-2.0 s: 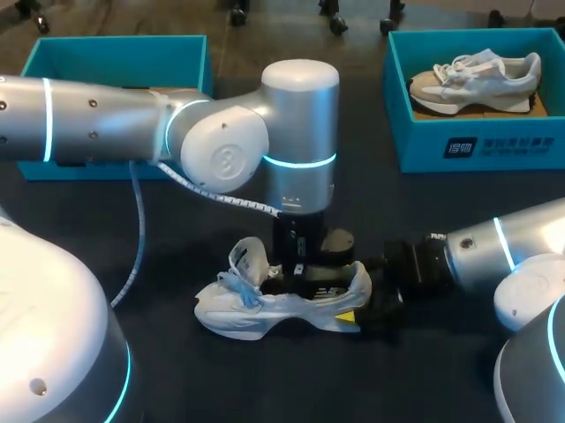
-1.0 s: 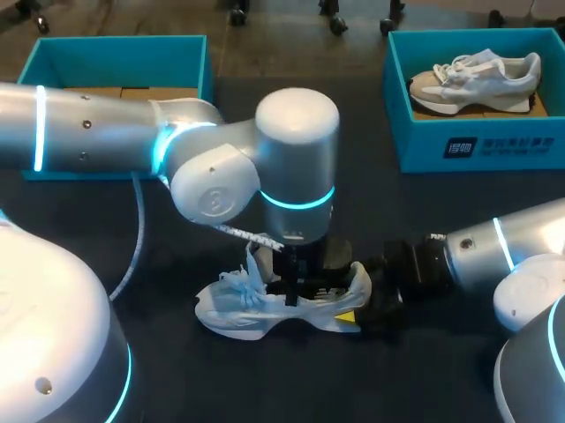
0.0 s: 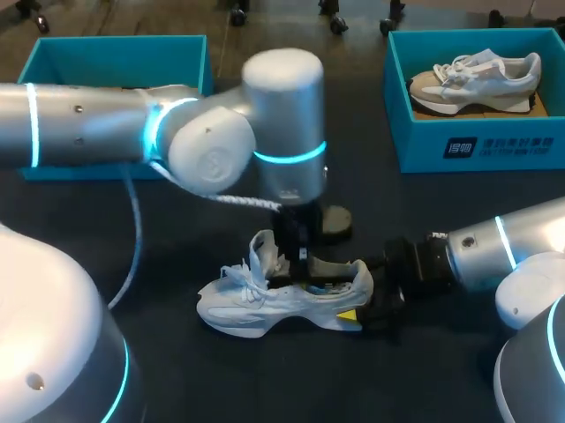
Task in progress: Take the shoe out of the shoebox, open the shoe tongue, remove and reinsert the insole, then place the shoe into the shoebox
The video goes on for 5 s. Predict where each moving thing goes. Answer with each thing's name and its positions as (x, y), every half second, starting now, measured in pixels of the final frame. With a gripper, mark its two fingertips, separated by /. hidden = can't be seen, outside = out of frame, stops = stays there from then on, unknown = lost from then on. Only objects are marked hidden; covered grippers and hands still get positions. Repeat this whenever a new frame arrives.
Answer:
blue and black insole: (290, 292) (291, 290) (291, 289) (292, 286) (293, 286) (297, 278) (313, 273) stops
robot's left gripper: (301, 289)/(301, 291) (299, 289)/(299, 290) (293, 282)/(293, 283) (290, 274)/(290, 275) (291, 273)/(291, 275) (292, 270)/(292, 272) (312, 269)/(312, 270) (327, 258)/(331, 291) (319, 252)/(323, 284) (324, 267)/(325, 277) (321, 257)/(329, 294)

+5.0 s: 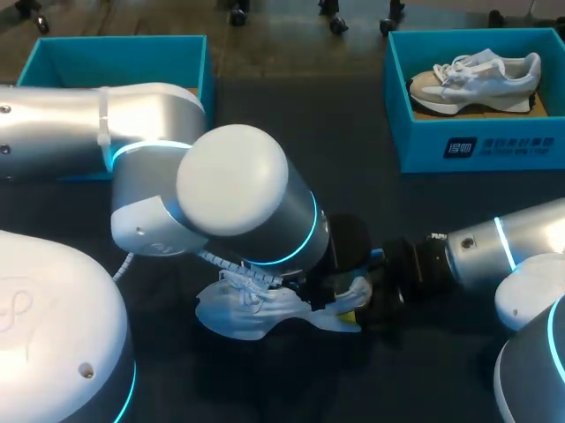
blue and black insole: (317, 272) (317, 272) (317, 272) (317, 269) (328, 247) (344, 212) (341, 170) (335, 137) (308, 70) (280, 34) (262, 64)
robot's left gripper: (321, 257)/(329, 294) (326, 259)/(334, 287) (324, 254)/(331, 275) (328, 260)/(333, 276) (342, 247)/(343, 250) (368, 207)/(367, 209) (373, 145)/(371, 147) (353, 136)/(351, 138) (339, 56)/(337, 59) outside outside

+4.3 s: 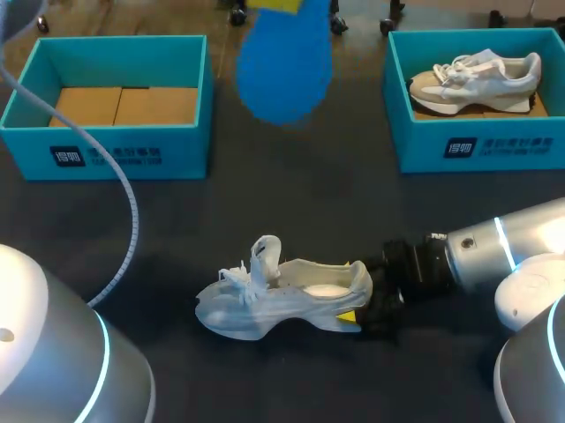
blue and black insole: (287, 22) (269, 52) (251, 82) (234, 111) (220, 133) (208, 148) (201, 139) (195, 132) stops
robot's left gripper: (304, 3)/(302, 6) outside (248, 40)/(246, 42) (243, 73)/(240, 74) (222, 114)/(220, 116) (210, 124)/(209, 125) (198, 112)/(197, 114) (191, 102)/(190, 104) stops
robot's right gripper: (338, 317)/(335, 283) (338, 317)/(335, 283) (338, 317)/(335, 283) (338, 317)/(335, 283) (338, 317)/(335, 283) (338, 317)/(335, 283) (338, 317)/(335, 283) (338, 318)/(335, 283) (353, 319)/(351, 278) (363, 303)/(362, 263) (352, 297)/(358, 257)

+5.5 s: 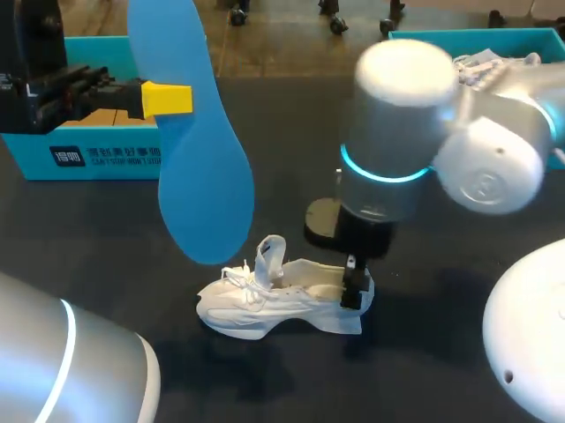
white sneaker: (284, 296) (284, 296) (285, 297) (285, 297) (283, 295) (280, 288) (290, 278) (305, 257) (310, 258) (313, 269) (313, 271)
robot's right gripper: (349, 308)/(357, 265) (338, 294)/(342, 251) (319, 291)/(320, 250) (315, 291)/(316, 267) (319, 280)/(319, 279) (314, 279)/(314, 278) (322, 276)/(323, 275) (330, 265)/(332, 264) (327, 270)/(328, 270) (331, 283)/(332, 283) (318, 278)/(336, 281)

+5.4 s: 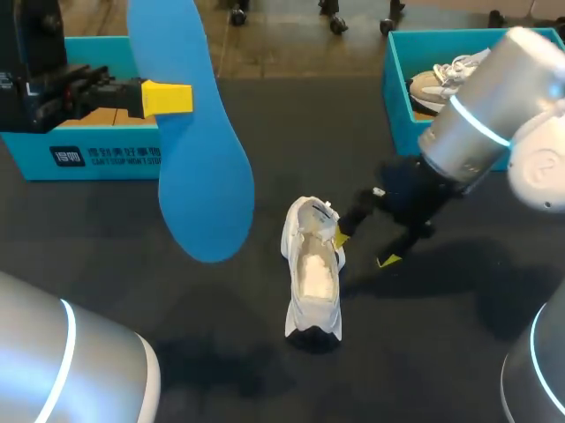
blue and black insole: (193, 128) (193, 128) (197, 119) (215, 83) (228, 78) (248, 82) (273, 91) (298, 100) (304, 114) (300, 132) (297, 147)
robot's left gripper: (191, 98)/(190, 100) (191, 98)/(190, 100) (196, 102)/(196, 104) (223, 65)/(223, 68) (240, 71)/(240, 75) (259, 88)/(259, 92) (291, 100)/(291, 103) (313, 122)/(313, 124) (312, 144)/(312, 144) (309, 145)/(308, 145) (308, 161)/(307, 163)
robot's right gripper: (336, 248)/(375, 263) (342, 217)/(370, 239) (376, 193)/(393, 220) (376, 194)/(393, 221) (375, 153)/(382, 188) (374, 145)/(377, 182) (383, 131)/(371, 171) (382, 130)/(370, 170) (368, 121)/(364, 155) (370, 132)/(366, 163) (353, 127)/(356, 157)

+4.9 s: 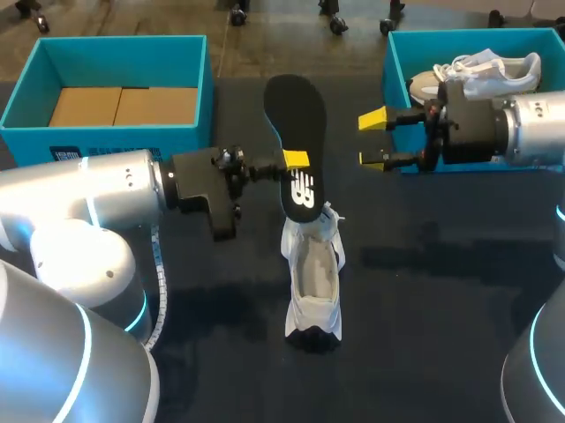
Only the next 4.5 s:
blue and black insole: (297, 146) (298, 151) (300, 156) (301, 158) (301, 157) (300, 156) (302, 159) (304, 163) (302, 168) (298, 173)
robot's left gripper: (306, 161)/(306, 162) (309, 168)/(308, 170) (311, 171)/(310, 172) (315, 171)/(314, 172) (315, 169)/(315, 171) (314, 170)/(313, 171) (309, 161)/(304, 172) (290, 145)/(275, 176) (271, 120)/(254, 157) (276, 102)/(244, 138)
robot's right gripper: (361, 128)/(362, 158) (331, 123)/(336, 154) (315, 131)/(321, 156) (309, 148)/(312, 163) (307, 147)/(309, 161) (307, 153)/(308, 158) (308, 156)/(308, 157) (311, 163)/(311, 164) (304, 169)/(305, 171) (303, 172)/(303, 173)

